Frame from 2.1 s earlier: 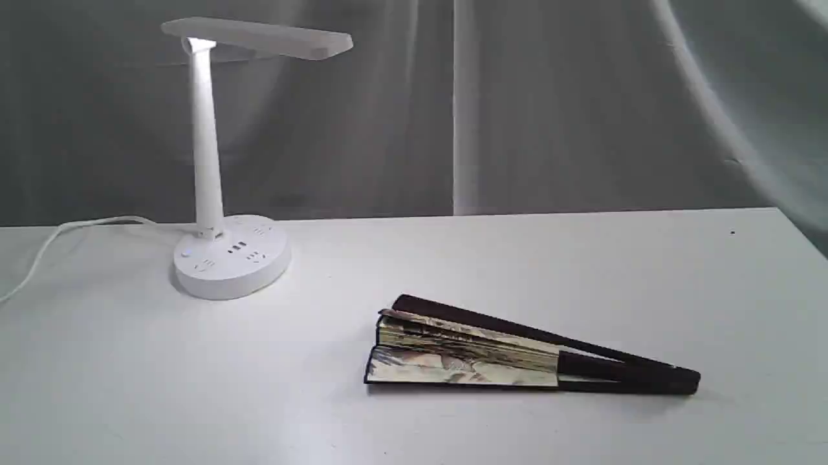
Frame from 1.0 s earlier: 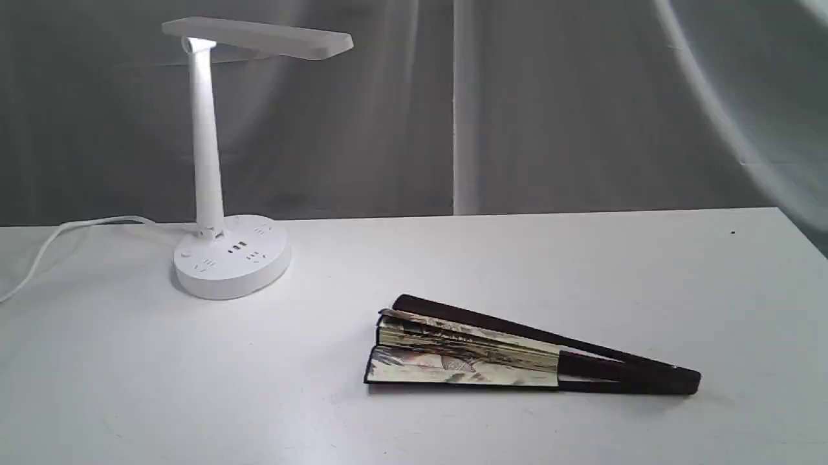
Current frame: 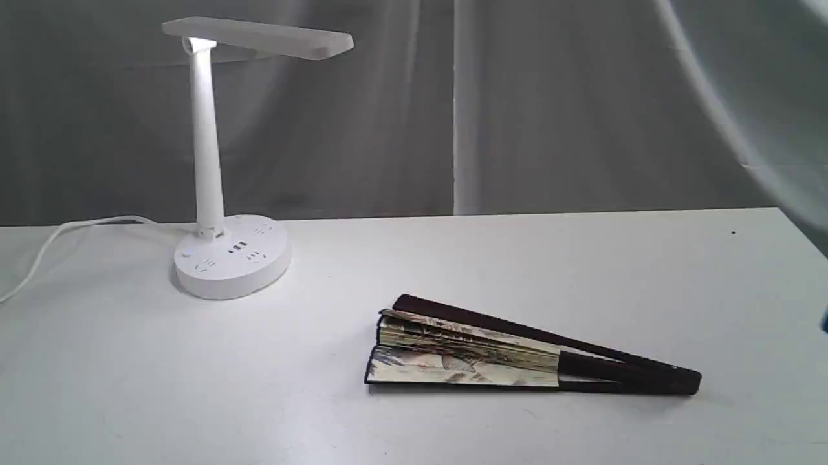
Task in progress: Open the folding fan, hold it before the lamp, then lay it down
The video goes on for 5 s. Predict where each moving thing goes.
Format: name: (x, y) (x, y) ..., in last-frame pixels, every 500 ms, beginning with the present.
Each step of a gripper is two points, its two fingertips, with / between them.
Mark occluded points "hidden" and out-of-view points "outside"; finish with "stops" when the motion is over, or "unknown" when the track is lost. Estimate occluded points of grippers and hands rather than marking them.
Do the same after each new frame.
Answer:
folding paper fan: (511, 354) (511, 354) (511, 354) (511, 358) (499, 366) (469, 373) (452, 373) stops
robot's left gripper: outside outside outside (22, 395)/(22, 395) (100, 397)/(101, 397) (102, 397)/(102, 397) (100, 408)/(101, 408) (203, 372)/(204, 372) (256, 363)/(256, 363) (287, 368)/(287, 368) (259, 381)/(259, 381)
robot's right gripper: outside (710, 271)/(710, 271) (694, 290)/(694, 290) (674, 348)/(674, 348) (667, 399)/(667, 399) (557, 460)/(557, 460) outside (584, 416)/(584, 416) (545, 356)/(545, 356) (532, 386)/(532, 386) (652, 288)/(652, 288)

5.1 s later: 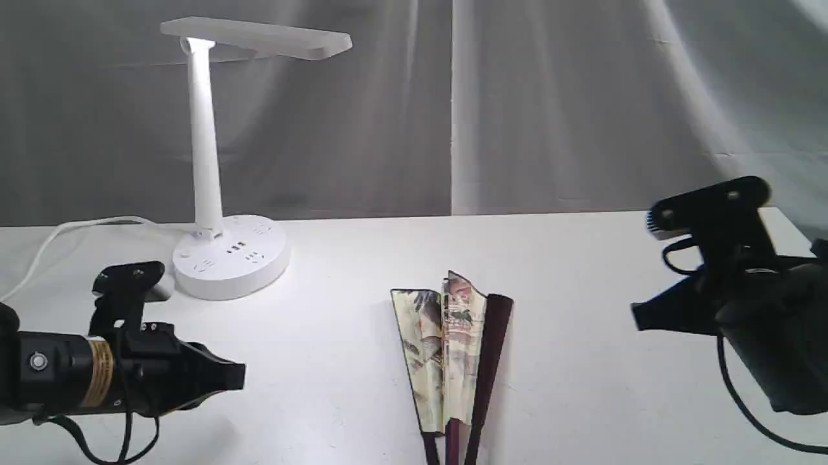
robot's left gripper: (240, 376)/(241, 376) (225, 361)/(225, 361) (230, 365)/(230, 365) (226, 369)/(226, 369) (225, 354)/(225, 354) (191, 303)/(191, 303) (239, 326)/(239, 326) (283, 359)/(284, 360) (312, 365)/(312, 365) stops
robot's right gripper: (710, 282)/(710, 282) (718, 289)/(718, 289) (581, 167)/(581, 167) (678, 278)/(678, 278) (648, 314)/(648, 314) (645, 315)/(645, 315) (644, 315)/(644, 315) (582, 341)/(582, 341) (552, 365)/(552, 365) (513, 381)/(513, 381) (492, 389)/(495, 391)

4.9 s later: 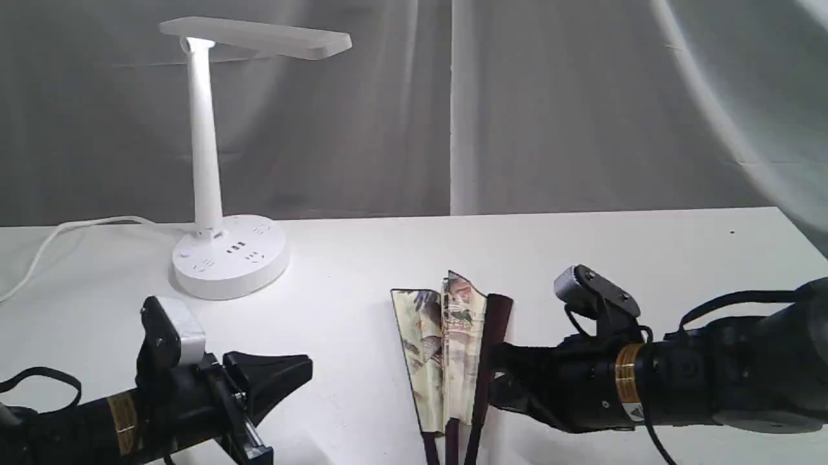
folding paper fan: (452, 373) (451, 373) (450, 373) (434, 367) (419, 362) (408, 358) (408, 358) (408, 358) (408, 358) (407, 360) (394, 362)
robot's left gripper: (312, 365)/(312, 365) (312, 365)/(312, 365) (312, 365)/(312, 365) (312, 365)/(312, 365) (312, 366)/(312, 366) (312, 366)/(312, 366) (322, 371)/(322, 371) (437, 314)/(437, 314) (426, 345)/(426, 345) (424, 343)/(424, 343) (403, 351)/(404, 351)
robot's right gripper: (497, 392)/(497, 392) (468, 382)/(508, 410) (461, 364)/(487, 403) (459, 364)/(484, 399) (431, 342)/(451, 379) (436, 359)/(436, 359) (452, 375)/(456, 380) (452, 372)/(474, 395) (451, 372)/(472, 396) (450, 355)/(471, 384) (442, 337)/(472, 380)

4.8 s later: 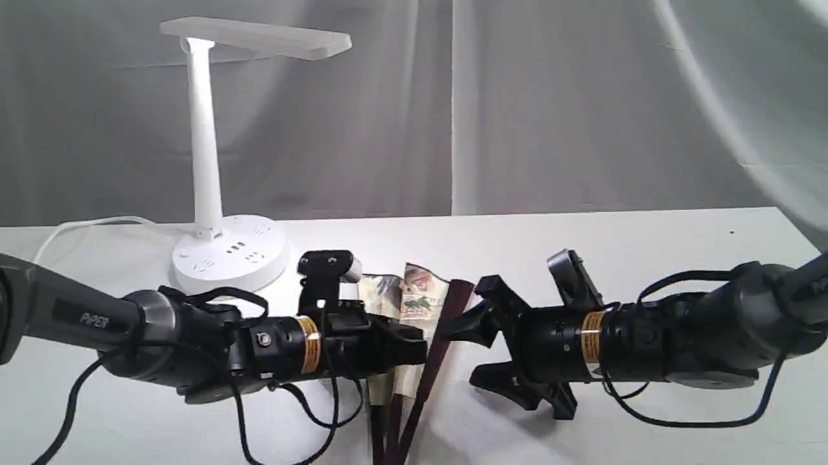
folding paper fan: (405, 360) (376, 366) (369, 368) (367, 366) (365, 363) (365, 356) (375, 348) (382, 332) stops
robot's left gripper: (419, 346)/(419, 346) (387, 354)/(387, 354) (385, 355)/(385, 355) (381, 355)/(381, 355) (381, 355)/(381, 355) (382, 339)/(382, 339) (349, 314)/(349, 314) (268, 364)/(268, 364) (97, 379)/(97, 379) (143, 453)/(143, 453) (262, 396)/(262, 396)
robot's right gripper: (445, 345)/(476, 386) (416, 330)/(450, 369) (377, 314)/(406, 354) (374, 308)/(394, 330) (382, 325)/(385, 328) (381, 311)/(384, 315) (393, 293)/(394, 298) (402, 281)/(404, 285) (401, 271)/(403, 276) (401, 287)/(402, 291) (401, 288)/(402, 292)

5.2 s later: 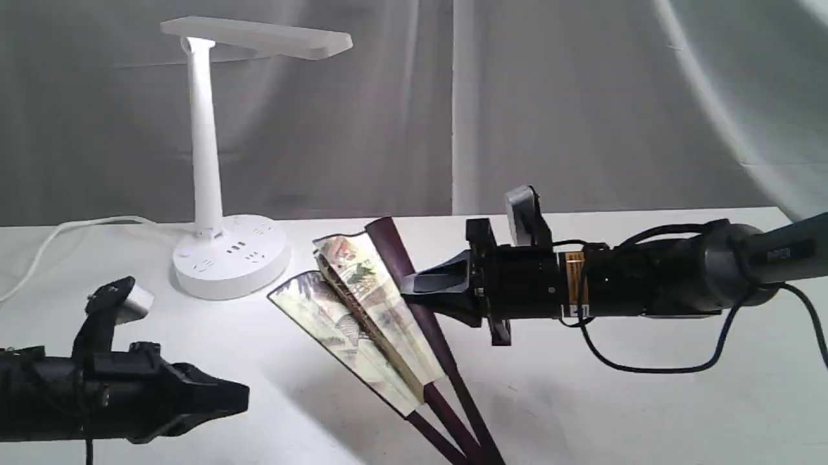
robot's left gripper: (250, 394)/(250, 394) (69, 351)/(69, 351) (216, 323)/(216, 323) (109, 406)/(109, 406) (281, 428)/(281, 428) (124, 428)/(124, 428) (170, 293)/(170, 293) (156, 259)/(156, 259) (180, 184)/(180, 184) (203, 197)/(203, 197) (231, 280)/(231, 280)

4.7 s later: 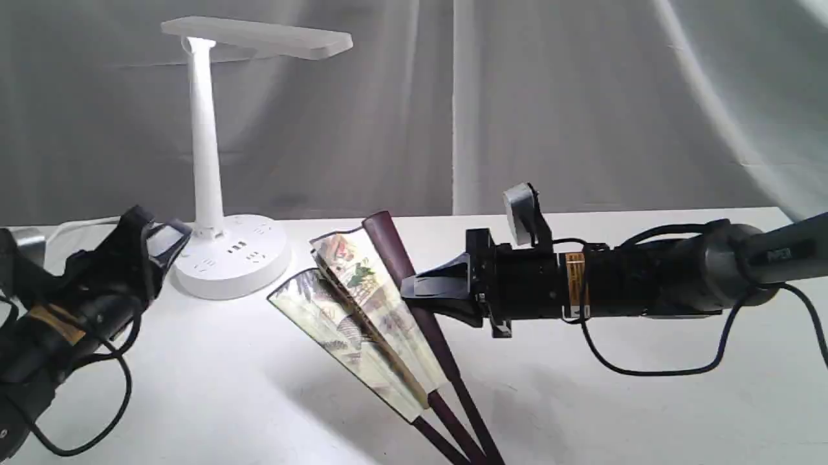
folding paper fan: (380, 333) (380, 333) (386, 327) (394, 308) (394, 292) (394, 291) (397, 296) (400, 301) (404, 297) (384, 304) (384, 304)
robot's left gripper: (186, 224)/(186, 224) (252, 274)/(252, 274) (270, 277)/(270, 276) (290, 299)/(288, 270) (336, 309)/(335, 269) (356, 311)/(358, 273) (325, 318)/(328, 282) (320, 281)/(324, 245) (310, 284)/(317, 248) (327, 269)/(334, 233) (347, 283)/(357, 250)
robot's right gripper: (401, 290)/(402, 294) (401, 290)/(402, 293) (401, 283)/(402, 287) (410, 256)/(411, 260) (414, 237)/(415, 241) (415, 237)/(417, 241) (417, 239)/(419, 243) (422, 254)/(423, 258) (427, 246)/(427, 250) (406, 252)/(407, 257) (406, 252)/(407, 257)

